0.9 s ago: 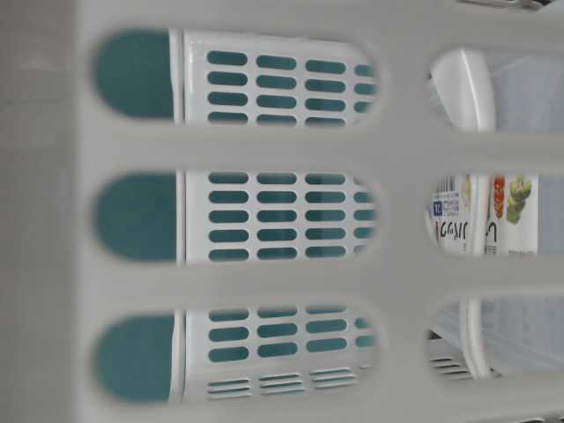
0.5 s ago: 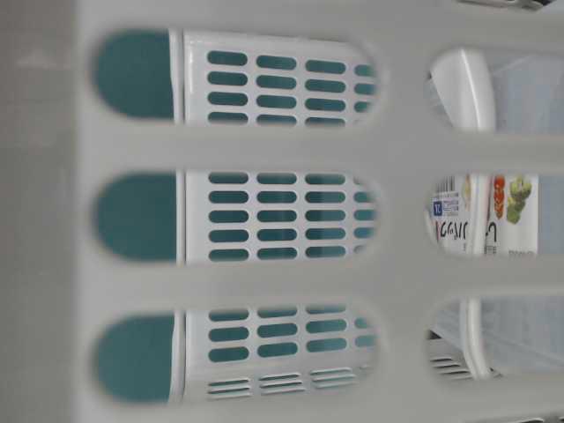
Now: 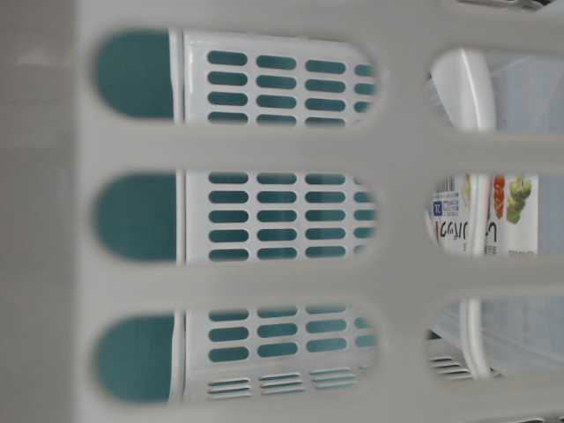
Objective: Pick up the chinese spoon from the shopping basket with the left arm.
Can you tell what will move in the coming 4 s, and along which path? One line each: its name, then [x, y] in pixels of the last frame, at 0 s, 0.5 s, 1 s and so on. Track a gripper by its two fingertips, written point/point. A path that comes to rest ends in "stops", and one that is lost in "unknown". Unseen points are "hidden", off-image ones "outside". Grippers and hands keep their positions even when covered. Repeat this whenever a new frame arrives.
white chinese spoon: [465, 211] [465, 211] [466, 211] [441, 212] [308, 215] [174, 218] hidden hidden hidden
black robot gripper: outside [216, 239]/[213, 264] [425, 198]/[395, 197] [529, 199]/[486, 200] [378, 195]/[344, 198] [227, 192]/[202, 195] outside outside outside

